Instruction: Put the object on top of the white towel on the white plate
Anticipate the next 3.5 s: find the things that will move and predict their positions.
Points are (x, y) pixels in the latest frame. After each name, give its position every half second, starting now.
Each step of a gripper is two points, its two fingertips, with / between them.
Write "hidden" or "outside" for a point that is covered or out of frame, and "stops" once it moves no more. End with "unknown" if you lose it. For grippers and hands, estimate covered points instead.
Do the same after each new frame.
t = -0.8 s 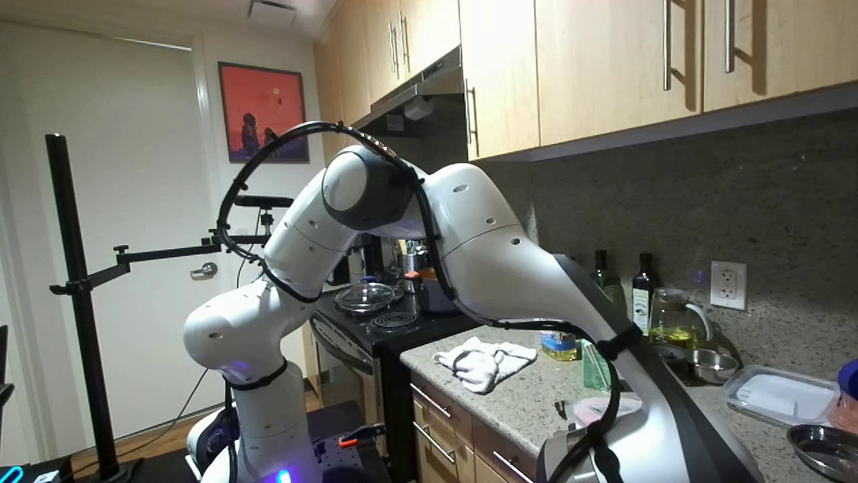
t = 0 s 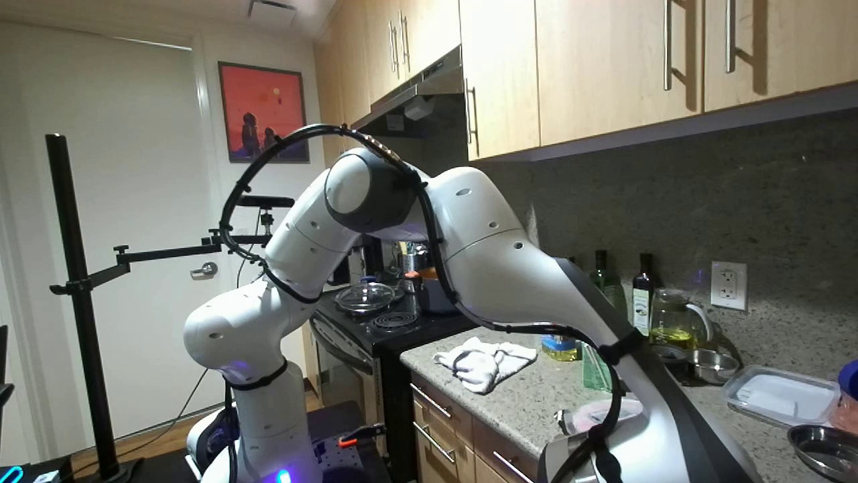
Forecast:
gripper: (628, 461)/(630, 440) (632, 467)/(635, 420) (629, 474)/(635, 418) (627, 475)/(633, 414) (628, 458)/(631, 397) (614, 448)/(618, 390) (607, 462)/(612, 402) (606, 448)/(606, 381)

